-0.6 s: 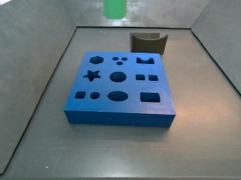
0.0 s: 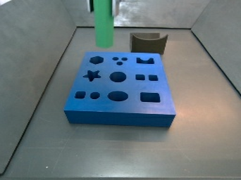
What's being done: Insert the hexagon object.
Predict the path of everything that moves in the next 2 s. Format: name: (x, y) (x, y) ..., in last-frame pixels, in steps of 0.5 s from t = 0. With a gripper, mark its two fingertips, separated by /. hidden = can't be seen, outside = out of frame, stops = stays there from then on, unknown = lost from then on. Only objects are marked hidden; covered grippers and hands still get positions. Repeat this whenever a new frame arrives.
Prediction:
green hexagonal peg: (104, 20) (99, 29) (95, 38) (94, 42) (95, 47)
robot gripper: (92, 12)/(114, 16) (88, 22)/(108, 26) (85, 32)/(102, 37) (85, 37)/(100, 42) (87, 42)/(102, 47)

